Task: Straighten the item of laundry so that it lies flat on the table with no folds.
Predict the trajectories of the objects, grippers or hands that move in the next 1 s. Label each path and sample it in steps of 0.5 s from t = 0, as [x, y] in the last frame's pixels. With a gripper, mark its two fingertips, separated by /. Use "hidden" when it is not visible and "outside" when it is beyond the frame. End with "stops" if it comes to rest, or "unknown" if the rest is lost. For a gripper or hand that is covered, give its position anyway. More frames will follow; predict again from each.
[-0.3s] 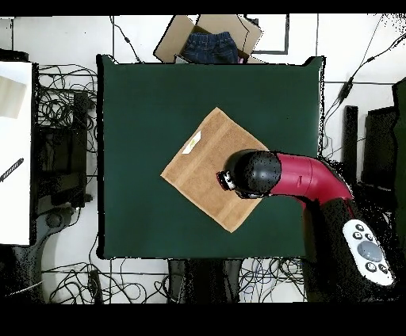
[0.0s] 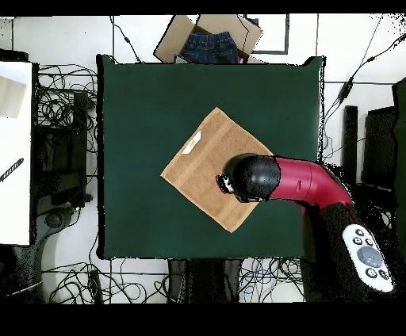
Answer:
gripper: [228, 179]/[240, 172] [228, 183]/[239, 176] [233, 192]/[246, 186]

